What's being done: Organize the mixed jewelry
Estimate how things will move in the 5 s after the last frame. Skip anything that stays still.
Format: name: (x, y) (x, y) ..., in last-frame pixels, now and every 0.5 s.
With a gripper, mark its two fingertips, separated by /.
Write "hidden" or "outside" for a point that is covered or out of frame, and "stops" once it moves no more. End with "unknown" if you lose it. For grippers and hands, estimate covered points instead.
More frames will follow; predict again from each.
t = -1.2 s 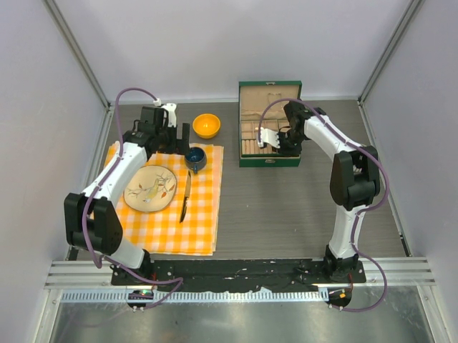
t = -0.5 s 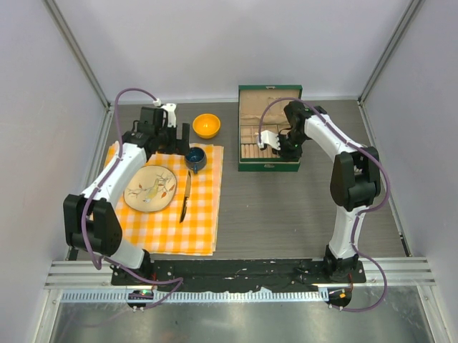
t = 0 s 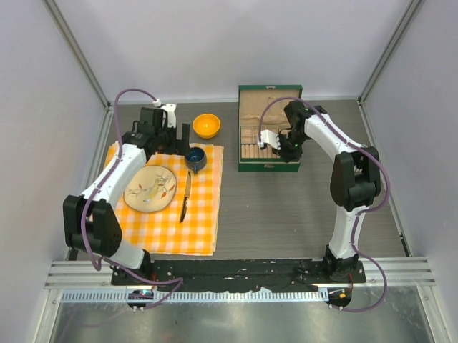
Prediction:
green jewelry box: (269, 128) (269, 128) (269, 128) (269, 128) (269, 128) (269, 128) (269, 132) (269, 141) (269, 146) stops
robot's left gripper: (165, 147)/(189, 149) (164, 147)/(188, 149) (164, 147)/(188, 149) (165, 148)/(188, 150) (185, 127)/(205, 130) (220, 104)/(235, 111) (244, 99)/(254, 105) (240, 113)/(248, 120) (245, 133)/(260, 147) (256, 138)/(271, 156) (249, 141)/(266, 158)
robot's right gripper: (285, 161)/(285, 161) (285, 161)/(284, 161) (284, 161)/(283, 156) (282, 158)/(282, 152) (288, 139)/(299, 125) (294, 141)/(311, 131) (291, 149)/(307, 140) (298, 148)/(315, 138) (304, 150)/(325, 139) (305, 160)/(327, 151) (306, 163)/(328, 155)

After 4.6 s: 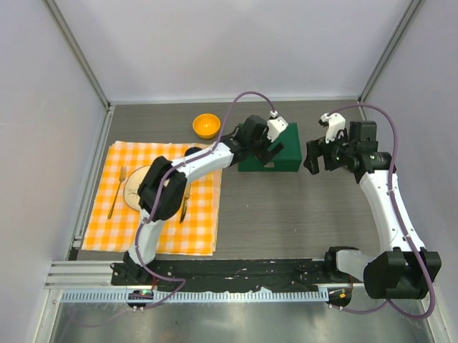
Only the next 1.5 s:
robot's left gripper: (256, 138)/(271, 156) (244, 136)/(262, 153) (174, 108)/(201, 114) (151, 113)/(179, 115)
robot's right gripper: (305, 164)/(327, 155) (310, 159)/(335, 153) (315, 140)/(342, 138) (323, 107)/(352, 106)

